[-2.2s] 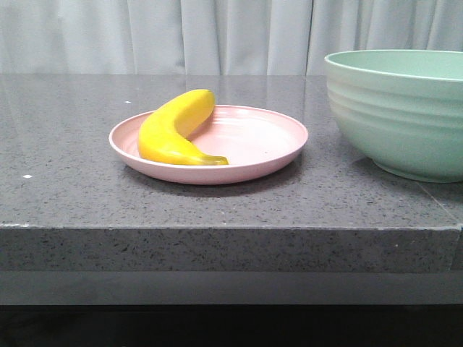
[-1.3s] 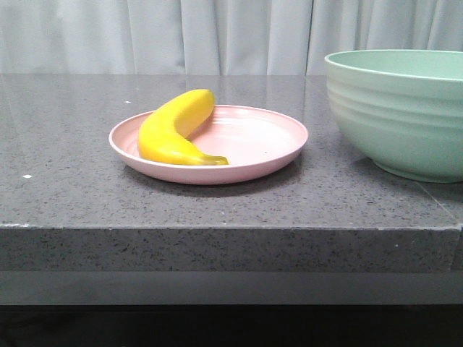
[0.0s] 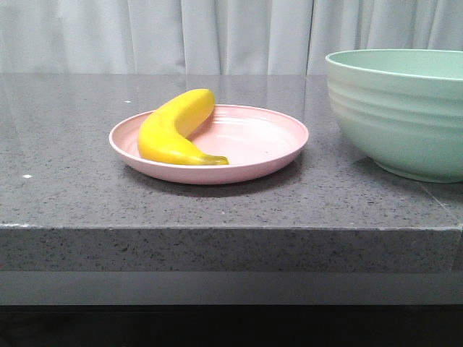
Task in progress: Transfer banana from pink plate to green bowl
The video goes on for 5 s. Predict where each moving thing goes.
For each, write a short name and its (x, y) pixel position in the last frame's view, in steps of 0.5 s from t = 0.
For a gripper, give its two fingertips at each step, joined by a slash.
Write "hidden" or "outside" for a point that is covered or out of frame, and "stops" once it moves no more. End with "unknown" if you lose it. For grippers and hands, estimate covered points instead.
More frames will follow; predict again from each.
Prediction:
yellow banana: (176, 128) (176, 128) (176, 128) (176, 128) (176, 128) (177, 129) (180, 133) (191, 133) (198, 111) hidden (148, 6)
robot's left gripper: outside outside outside outside (106, 74)/(146, 79) (144, 113)/(187, 117) (144, 142)/(186, 149) (154, 143)/(180, 146) (168, 82)/(194, 83) outside (138, 9)/(166, 8)

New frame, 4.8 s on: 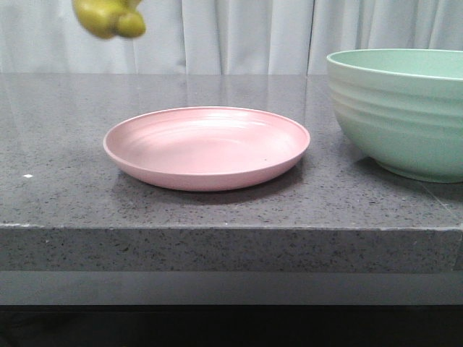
yellow banana: (110, 1) (183, 10) (203, 7) (205, 3) (206, 2) (207, 2) (207, 1) (202, 2) (214, 3) (271, 2) (344, 1)

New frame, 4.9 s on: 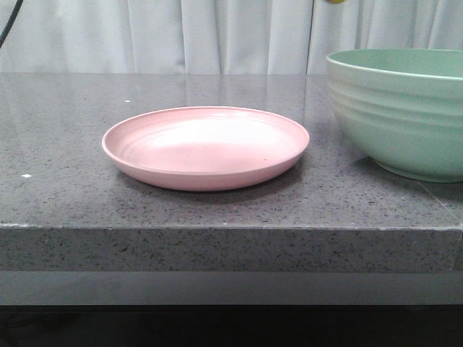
yellow banana: (334, 0) (423, 6) (447, 41) (420, 66) (409, 76) stops
robot's right gripper: outside outside outside (404, 3)/(439, 8) outside outside outside outside stops

